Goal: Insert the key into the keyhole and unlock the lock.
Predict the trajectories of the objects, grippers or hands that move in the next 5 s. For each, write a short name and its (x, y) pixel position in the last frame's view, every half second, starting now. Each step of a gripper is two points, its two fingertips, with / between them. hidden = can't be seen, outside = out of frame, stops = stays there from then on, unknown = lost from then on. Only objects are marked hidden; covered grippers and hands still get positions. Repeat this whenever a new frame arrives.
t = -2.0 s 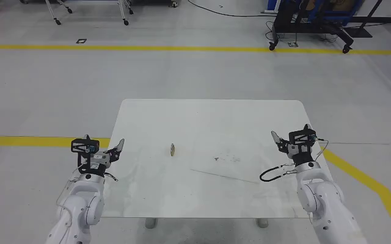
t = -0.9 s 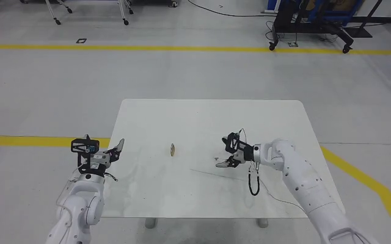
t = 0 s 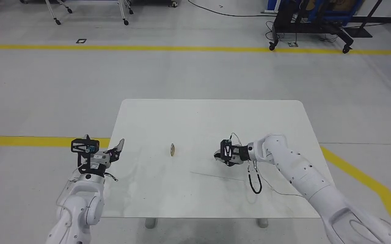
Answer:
small silver key: (216, 159) (217, 159) (213, 152) (207, 145) (201, 142) (200, 141) (197, 141) (193, 138) stops
robot's left gripper: (88, 136)/(128, 141) (88, 136)/(128, 141) (88, 136)/(127, 141) (104, 136)/(134, 140) (163, 139)/(157, 140) (163, 139)/(158, 140) (169, 143)/(170, 151) (189, 139)/(192, 146) (190, 138)/(192, 141) (193, 139)/(194, 140) (195, 140)/(195, 140)
robot's right gripper: (215, 159)/(215, 159) (217, 158)/(217, 157) (210, 147)/(210, 147) (207, 147)/(207, 146) (203, 137)/(203, 137) (203, 138)/(203, 138) (199, 137)/(199, 137) stops

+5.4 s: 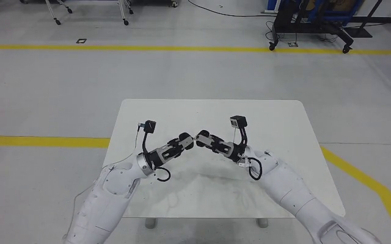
small silver key: (195, 138) (193, 145) (191, 152) (190, 157) (190, 158) (201, 140) (205, 134) stops
robot's left gripper: (193, 138)/(193, 138) (184, 149)/(184, 149) (190, 157)/(190, 157) (190, 155)/(191, 155) (189, 154)/(189, 154) (162, 141)/(174, 151) (158, 146)/(184, 163) (166, 144)/(183, 154) (172, 147)/(175, 149) (174, 148)/(175, 148) (170, 146)/(177, 150)
robot's right gripper: (198, 137)/(197, 136) (203, 153)/(197, 144) (192, 158)/(190, 153) (191, 158)/(189, 155) (189, 158)/(189, 158) (201, 142)/(201, 142) (207, 133)/(207, 133) stops

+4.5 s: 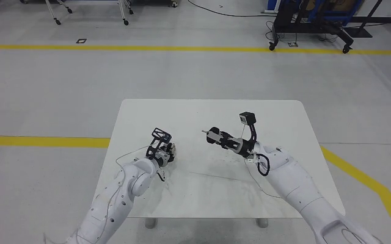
brass padlock: (172, 149) (172, 151) (173, 152) (176, 148) (179, 144) (181, 140) (187, 132) (193, 124) (195, 121) stops
robot's left gripper: (174, 148)/(175, 148) (170, 146)/(177, 150) (173, 148)/(173, 148) (176, 137)/(176, 137) (175, 142)/(175, 142) (184, 136)/(184, 136) (183, 132)/(183, 132) (199, 116)/(199, 115) stops

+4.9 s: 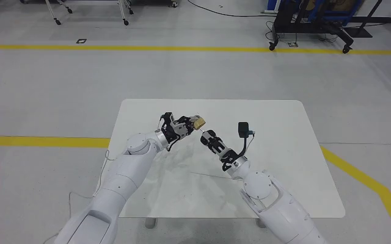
brass padlock: (198, 122) (198, 124) (200, 126) (201, 127) (201, 128) (200, 128) (200, 127) (201, 127) (200, 127) (201, 128) (199, 130)

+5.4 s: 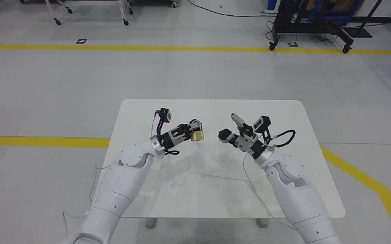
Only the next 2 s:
small silver key: (197, 142) (201, 148) (206, 155) (212, 164) (213, 165)
brass padlock: (197, 132) (201, 138) (207, 146) (212, 156) (213, 158)
robot's left gripper: (201, 123)/(201, 122) (205, 127)/(205, 127) (212, 136)/(212, 136) (216, 153)/(216, 153) (206, 151)/(222, 153)
robot's right gripper: (235, 113)/(220, 133) (235, 114)/(220, 135) (241, 117)/(232, 130) (246, 115)/(237, 127) (246, 115)/(237, 127)

